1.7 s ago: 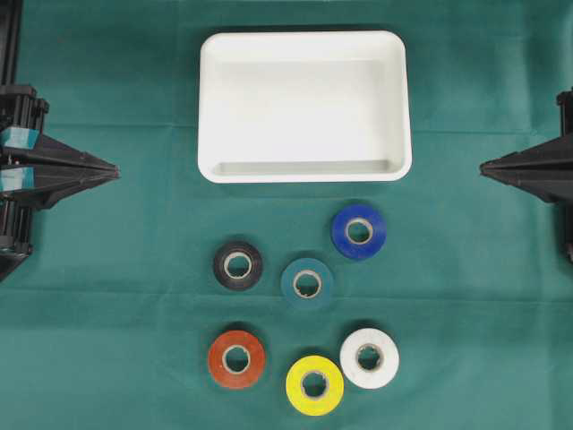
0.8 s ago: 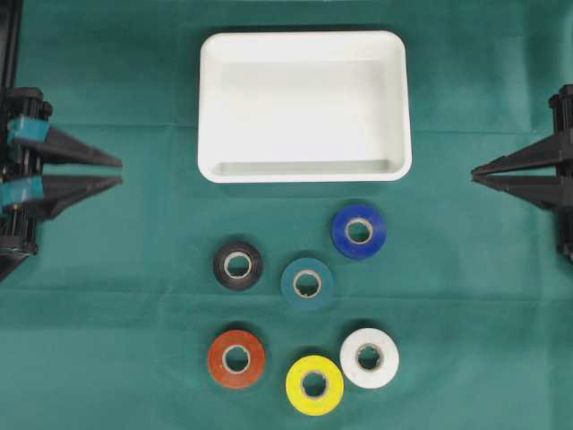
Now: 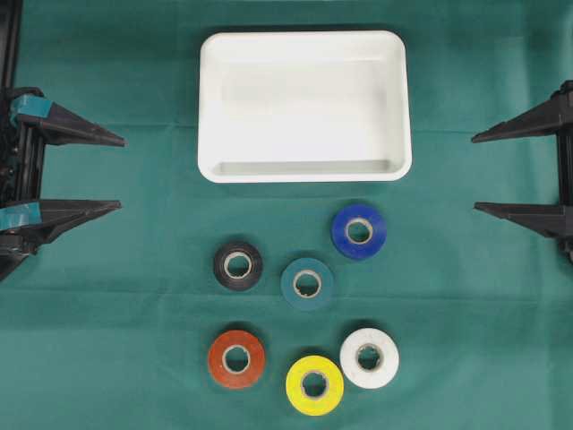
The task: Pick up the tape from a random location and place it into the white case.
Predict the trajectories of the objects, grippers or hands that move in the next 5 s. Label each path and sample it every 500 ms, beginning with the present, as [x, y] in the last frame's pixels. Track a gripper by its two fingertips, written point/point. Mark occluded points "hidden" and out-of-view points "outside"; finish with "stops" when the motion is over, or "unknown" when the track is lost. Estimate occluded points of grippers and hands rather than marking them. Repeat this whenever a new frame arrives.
left gripper: [125, 142]/[121, 205] [133, 169]/[124, 232] [141, 195]/[128, 259] [215, 210]/[204, 273] [294, 222]/[284, 287] [302, 227]/[293, 294] [310, 233]/[301, 301] [318, 238]/[310, 308] [318, 241]/[310, 311] [319, 245]/[310, 314] [319, 251]/[311, 317]

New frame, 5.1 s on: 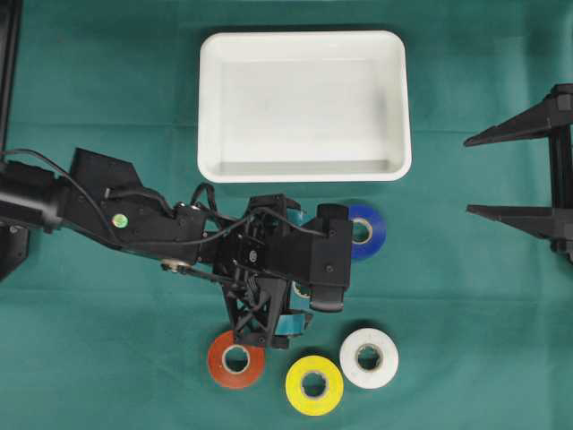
teal tape roll: [307, 284] [307, 284] [307, 284] [307, 284] hidden hidden hidden hidden [294, 263] [292, 257] [287, 234]
left gripper: [320, 253]/[312, 317] [318, 256]/[311, 320] [317, 260]/[310, 322] [316, 263]/[309, 325] [313, 262]/[306, 315] [312, 262]/[304, 308] [308, 258]/[301, 305] [302, 250]/[294, 300] [298, 235]/[287, 292] [297, 228]/[286, 288] [290, 206]/[282, 264]

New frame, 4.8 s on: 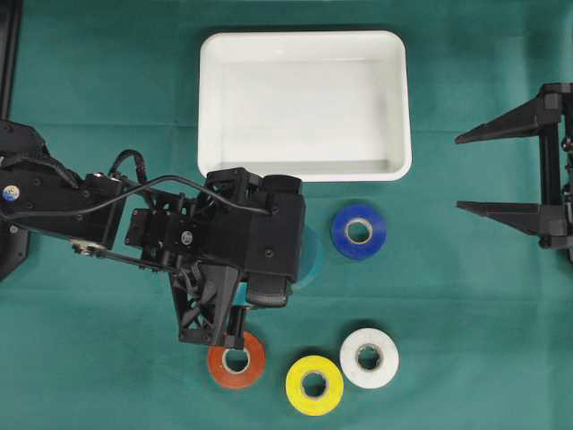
teal tape roll: [292, 257] [278, 199] [265, 141] [247, 85] [227, 52] [273, 59] [312, 61] [312, 61] [311, 62] [311, 62] [308, 83]
left gripper: [297, 228]/[286, 288] [280, 170]/[277, 228] [262, 113]/[268, 169] [240, 58]/[255, 113] [217, 27]/[237, 78] [263, 33]/[284, 88] [304, 34]/[323, 90] [303, 34]/[323, 90] [302, 35]/[321, 90] [302, 35]/[321, 91] [301, 60]/[318, 107]

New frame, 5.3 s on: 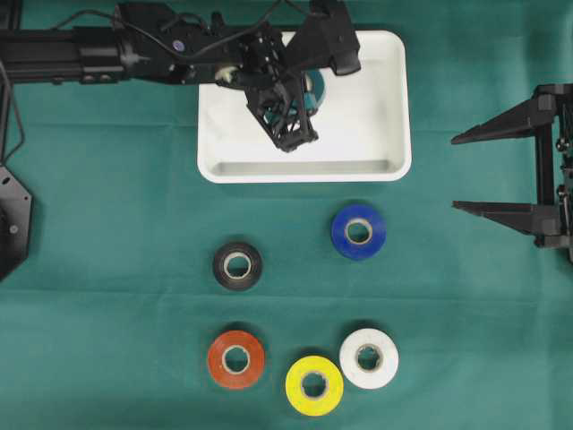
teal tape roll: [301, 88] [298, 102] [298, 107] stops
left gripper: [294, 65]/[311, 110] [293, 81]/[307, 124] [290, 73]/[312, 133] [287, 60]/[310, 123] [283, 46]/[309, 112] [301, 89]/[317, 159] [294, 127]/[298, 199] [190, 110]/[193, 175] [120, 126]/[123, 187] [107, 139]/[110, 197] [107, 141]/[109, 199]
right gripper: [450, 142]/[452, 204] [451, 138]/[451, 201] [451, 136]/[451, 199] [452, 136]/[451, 198] [452, 135]/[451, 198] [452, 135]/[451, 198] [453, 135]/[452, 197] [453, 132]/[453, 196] [453, 132]/[452, 196] [448, 136]/[448, 199] [446, 165]/[452, 226]

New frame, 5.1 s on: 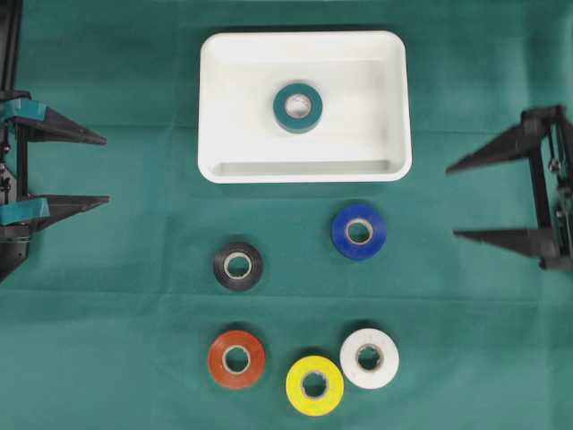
right gripper: [446, 171]/[453, 232] [446, 211]/[461, 272] [403, 246]/[421, 307] [328, 294]/[350, 355] [292, 319]/[315, 379] [291, 330]/[313, 394] [299, 340]/[321, 405] [299, 341]/[321, 405] [298, 342]/[321, 406] [299, 346]/[321, 408] [300, 349]/[321, 409]

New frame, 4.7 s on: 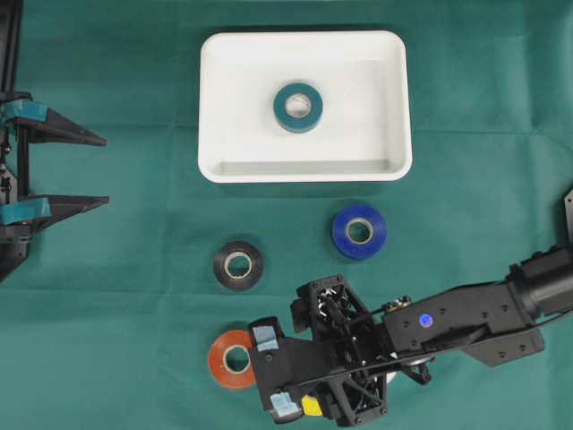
yellow tape roll: [314, 385] [314, 385] [314, 385] [314, 383] [314, 380] [315, 379] [316, 379] [319, 380] [323, 381] [328, 382] [329, 383]
right gripper: [299, 348]/[321, 408] [300, 350]/[322, 409] [301, 352]/[322, 409] [304, 357]/[323, 405] [304, 356]/[322, 402] [306, 355]/[324, 402] [307, 354]/[326, 403] [310, 355]/[329, 405] [314, 354]/[334, 407] [317, 353]/[339, 410] [319, 353]/[340, 411]

